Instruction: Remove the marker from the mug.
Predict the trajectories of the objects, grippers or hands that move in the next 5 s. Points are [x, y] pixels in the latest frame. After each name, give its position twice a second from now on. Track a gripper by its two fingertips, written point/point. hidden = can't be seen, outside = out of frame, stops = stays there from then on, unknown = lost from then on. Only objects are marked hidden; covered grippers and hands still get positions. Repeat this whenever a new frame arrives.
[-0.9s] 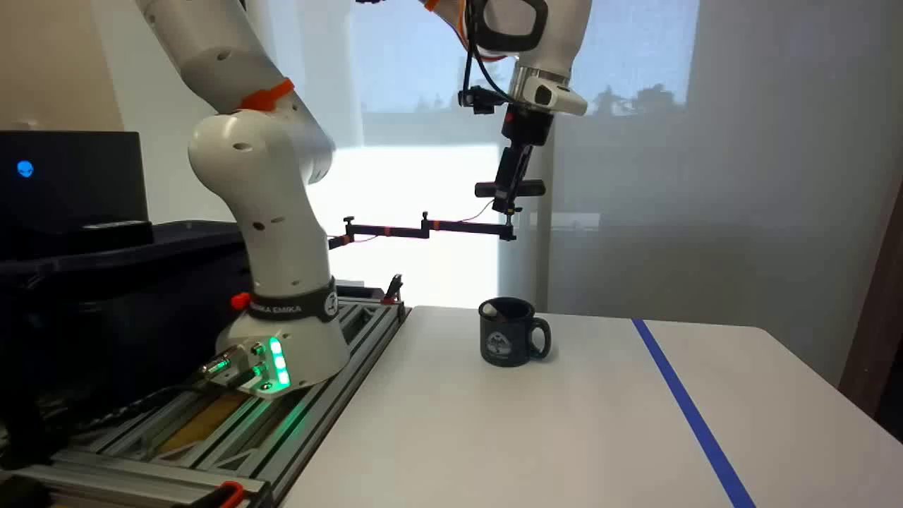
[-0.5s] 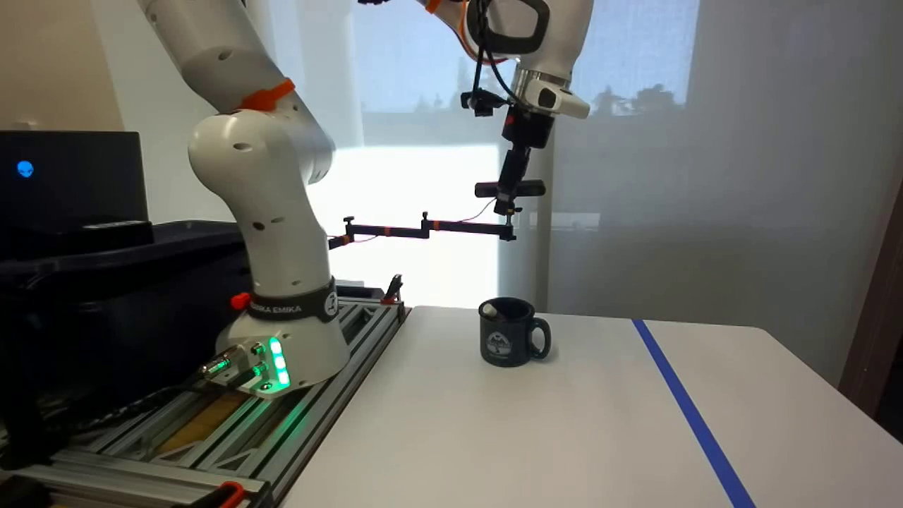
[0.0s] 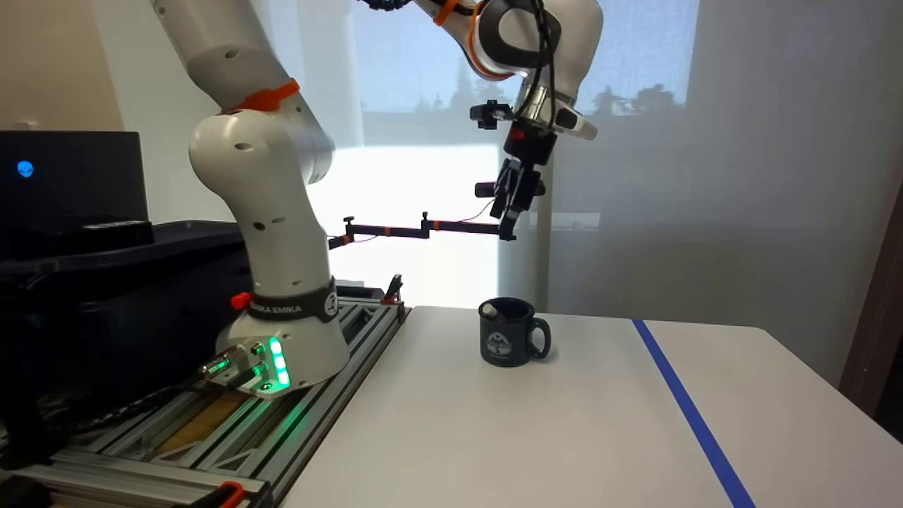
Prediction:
gripper: [505, 231]/[495, 218] [506, 255]/[485, 238] [532, 273]/[508, 255] [521, 286]/[497, 267] [518, 288]/[495, 269] [521, 294]/[496, 274] [521, 308]/[496, 291] [516, 314]/[496, 301] [511, 317]/[496, 306] [507, 327]/[492, 316] [502, 328]/[496, 323]

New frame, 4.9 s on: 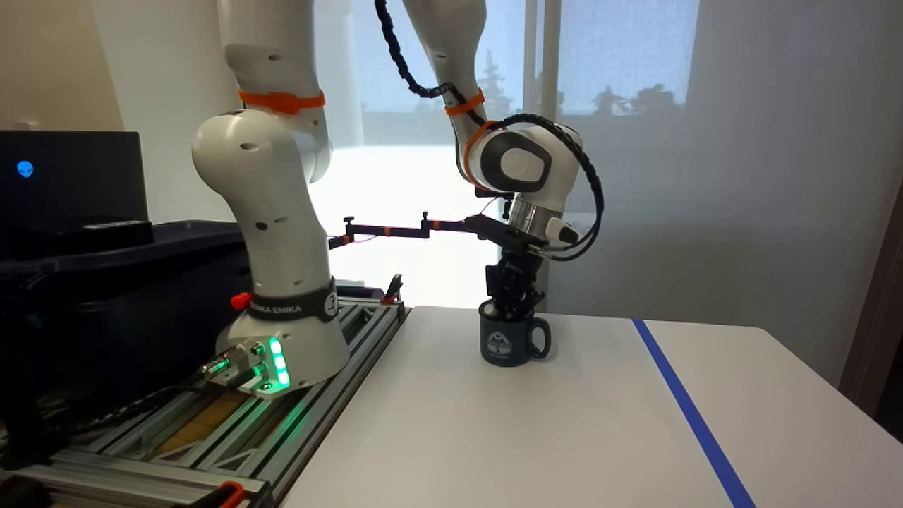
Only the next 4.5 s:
red and white marker: [505, 329] [505, 310] [514, 279] [557, 294] [582, 347] [570, 381] [569, 389] stops
gripper: [502, 329]/[495, 324] [504, 314]/[497, 310] [507, 281]/[499, 277] [559, 299]/[551, 294] [585, 354]/[578, 348] [566, 392]/[559, 386] [564, 410]/[541, 389] [558, 346]/[527, 321] [567, 303]/[546, 284] [559, 304]/[544, 285]

